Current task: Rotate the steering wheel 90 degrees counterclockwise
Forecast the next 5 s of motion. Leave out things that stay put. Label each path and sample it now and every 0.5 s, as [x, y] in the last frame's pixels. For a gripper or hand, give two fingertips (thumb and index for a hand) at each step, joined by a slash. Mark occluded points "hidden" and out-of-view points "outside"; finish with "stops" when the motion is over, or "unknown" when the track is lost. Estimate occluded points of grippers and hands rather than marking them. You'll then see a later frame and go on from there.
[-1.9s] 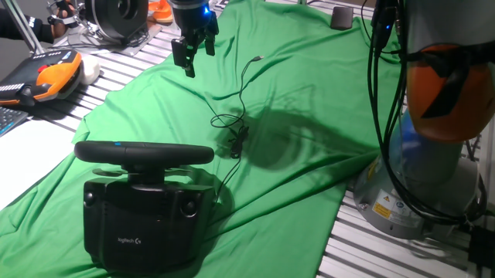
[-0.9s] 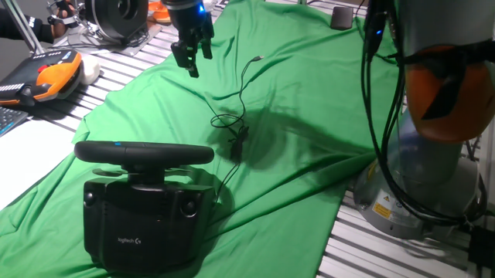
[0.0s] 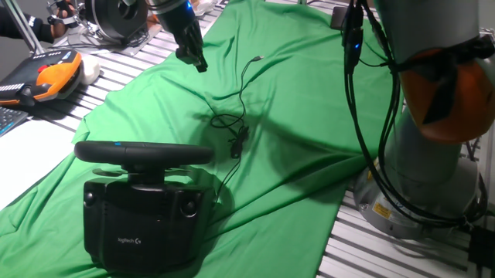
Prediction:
operator's hand: [60, 19]/[67, 25] [60, 19]/[67, 25] [60, 19]/[67, 25] [58, 18]/[66, 25] [56, 14]/[66, 20] [56, 11]/[66, 17] [52, 6]/[62, 11] outside outside outside outside
gripper: [202, 70]/[203, 66] [203, 68]/[203, 68] [203, 68]/[203, 68] [203, 68]/[203, 68] [202, 68]/[202, 68] [202, 69]/[202, 69] [202, 69]/[202, 69] [202, 68]/[202, 68] [202, 69]/[202, 69] [193, 73]/[193, 73] [184, 83]/[184, 83]

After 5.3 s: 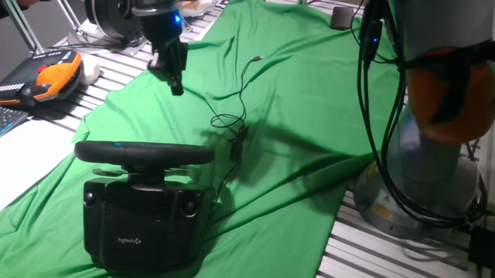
gripper: [178, 91]/[178, 91] [172, 107]/[172, 107] [161, 125]/[161, 125] [160, 136]/[160, 136] [162, 141]/[162, 141] [161, 147]/[161, 147] [163, 153]/[163, 153] [164, 152]/[164, 152] [165, 152]/[165, 152] [166, 151]/[166, 151] [169, 149]/[169, 149]

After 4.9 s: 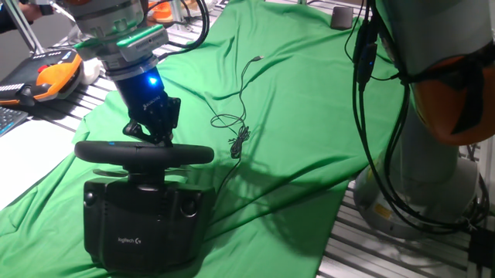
gripper: [168, 149]/[168, 149] [170, 150]/[170, 150] [173, 151]/[173, 151] [174, 151]/[174, 151] [175, 152]/[175, 152] [176, 151]/[176, 151] [178, 153]/[178, 153] stops

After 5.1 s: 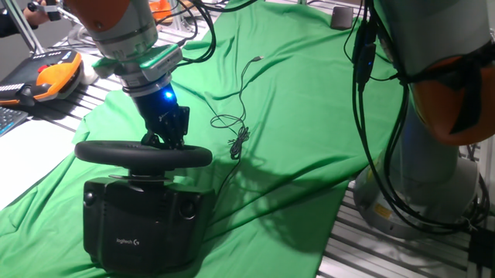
operator's hand: [43, 10]/[51, 15] [42, 9]/[49, 14] [39, 7]/[46, 12] [37, 5]/[45, 10] [38, 5]/[46, 10] [38, 5]/[46, 10] [37, 6]/[45, 10] [36, 6]/[44, 11] stops
gripper: [180, 155]/[180, 155] [180, 155]/[180, 155] [180, 155]/[180, 155] [183, 153]/[183, 153] [188, 152]/[188, 152] [189, 152]/[189, 152] [189, 153]/[189, 153] [186, 155]/[186, 155] [182, 155]/[182, 155] [179, 156]/[179, 156] [175, 156]/[175, 156]

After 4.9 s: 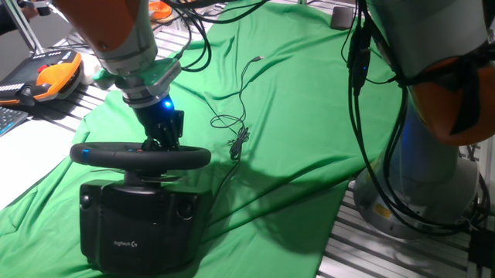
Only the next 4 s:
gripper: [176, 156]/[176, 156] [173, 154]/[173, 154] [178, 153]/[178, 153] [172, 155]/[172, 155] [167, 155]/[167, 155] [164, 156]/[164, 156] [168, 146]/[168, 146] [173, 127]/[173, 127] [176, 108]/[176, 108]

